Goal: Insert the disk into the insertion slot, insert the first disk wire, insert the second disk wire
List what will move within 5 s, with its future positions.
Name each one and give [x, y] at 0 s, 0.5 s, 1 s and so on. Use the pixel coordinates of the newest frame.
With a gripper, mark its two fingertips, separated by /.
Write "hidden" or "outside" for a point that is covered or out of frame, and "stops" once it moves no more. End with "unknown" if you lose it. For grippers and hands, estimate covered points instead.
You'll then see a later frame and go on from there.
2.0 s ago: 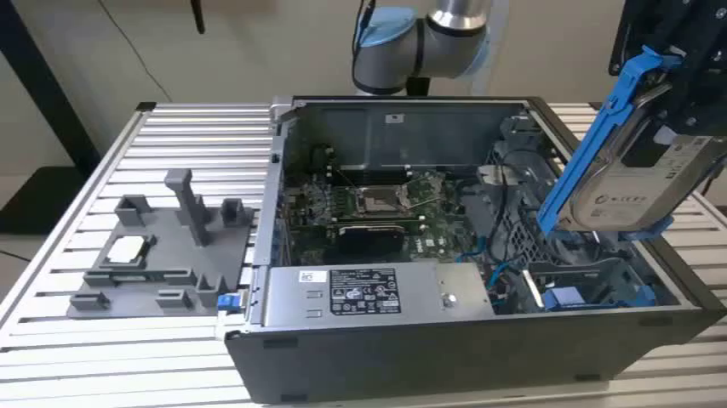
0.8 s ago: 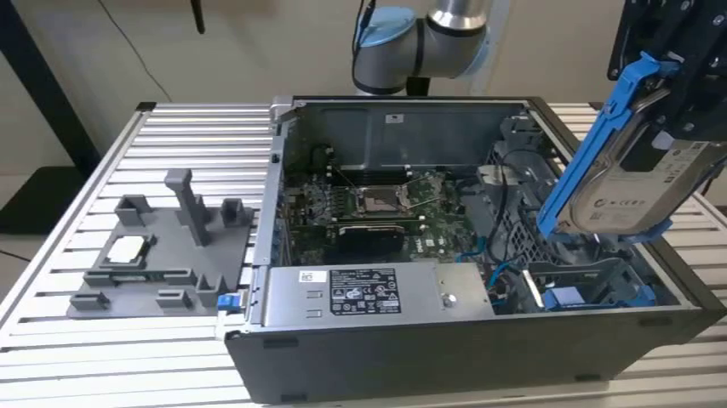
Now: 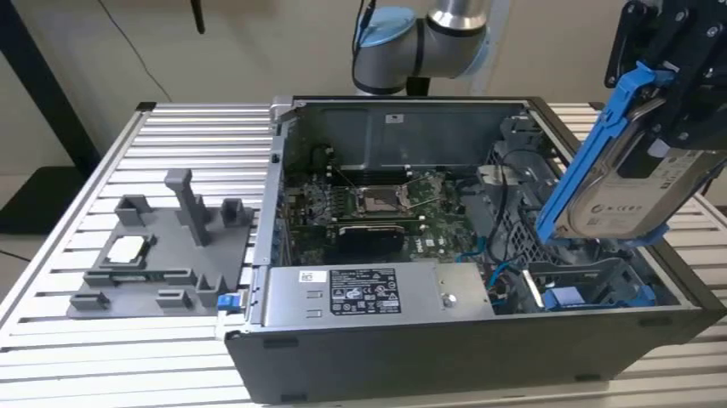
hard disk in blue caddy: [641, 168] [639, 172] [638, 176] [636, 179] [634, 184] [631, 188] [629, 192] [627, 196] [627, 197] [626, 199] [624, 202]
gripper: [612, 154]/[630, 172] [611, 157]/[628, 176] [610, 161]/[627, 180] [609, 166]/[626, 185] [608, 170]/[625, 189] [606, 174]/[622, 193] [604, 178]/[620, 197] [602, 181]/[618, 200] [602, 181]/[618, 200] [601, 183]/[617, 202] [598, 187]/[614, 206]

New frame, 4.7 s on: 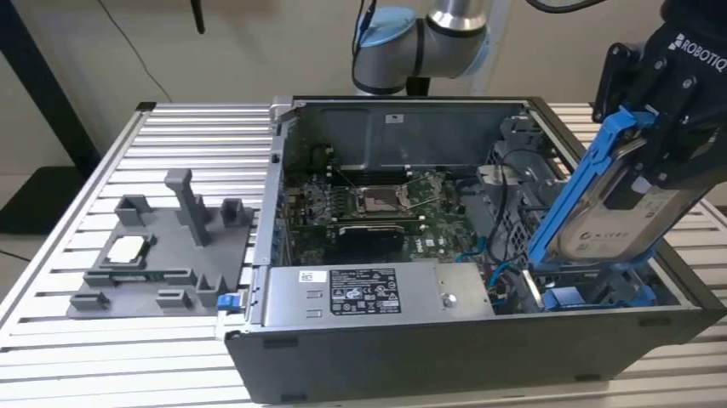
hard disk in blue caddy: [626, 199] [623, 204] [623, 209] [625, 213] [624, 217] [625, 221] [624, 224] [623, 227] [620, 228] [616, 229] [613, 230]
gripper: [600, 185]/[616, 204] [597, 189]/[613, 208] [598, 194]/[614, 213] [601, 199]/[616, 218] [600, 203]/[616, 223] [603, 207]/[618, 226] [603, 211]/[618, 230] [603, 212]/[618, 232] [598, 213]/[613, 231] [598, 215]/[612, 233] [594, 217]/[607, 236]

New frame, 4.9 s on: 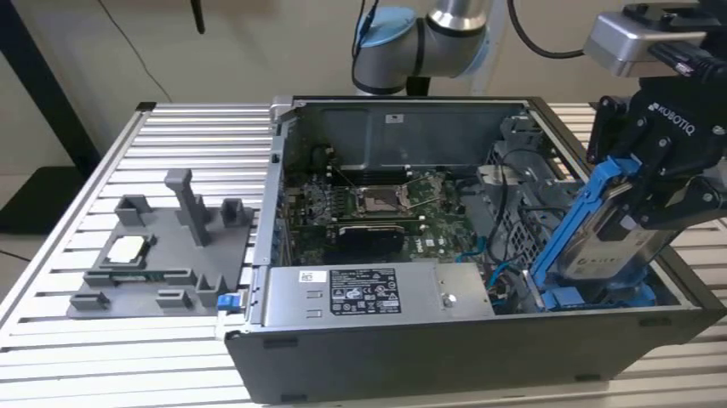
hard disk in blue caddy: [613, 230] [610, 232] [607, 234] [601, 243] [576, 285] [571, 294] stops
gripper: [594, 217]/[608, 236] [590, 218]/[603, 237] [586, 223]/[598, 241] [585, 223]/[598, 242] [582, 219]/[602, 246] [583, 215]/[605, 244] [583, 212]/[604, 241] [580, 205]/[600, 233] [575, 202]/[594, 229] [571, 201]/[589, 227] [568, 201]/[586, 227]

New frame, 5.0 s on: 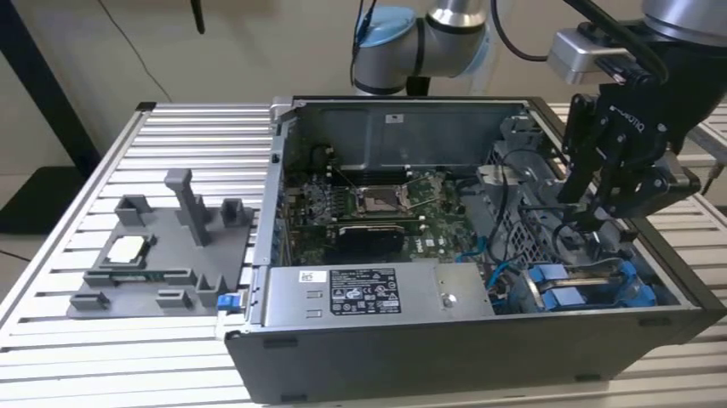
gripper: [568, 201]/[586, 227] [567, 204]/[581, 224] [568, 207]/[578, 222] [568, 207]/[578, 222] [570, 210]/[576, 219] [570, 211]/[575, 218] [570, 211]/[575, 218] [570, 211]/[575, 218] [572, 213]/[576, 220] [575, 218]/[579, 225] [578, 223]/[582, 229]

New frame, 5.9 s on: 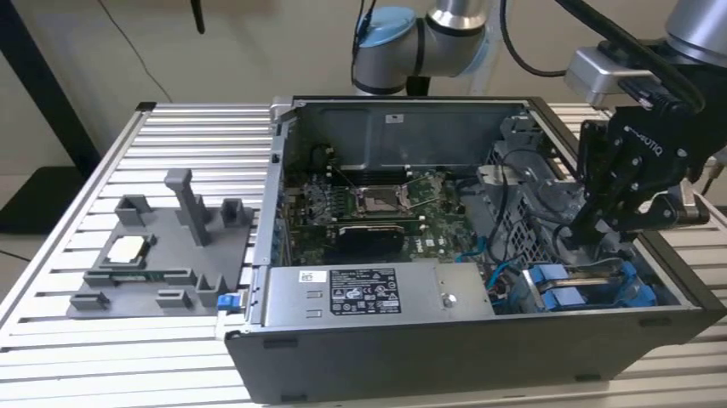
gripper: [582, 232]/[587, 239] [584, 237]/[589, 244] [584, 241]/[589, 248] [585, 245]/[590, 253] [587, 250]/[592, 258] [595, 254]/[600, 262] [600, 256]/[605, 264] stops

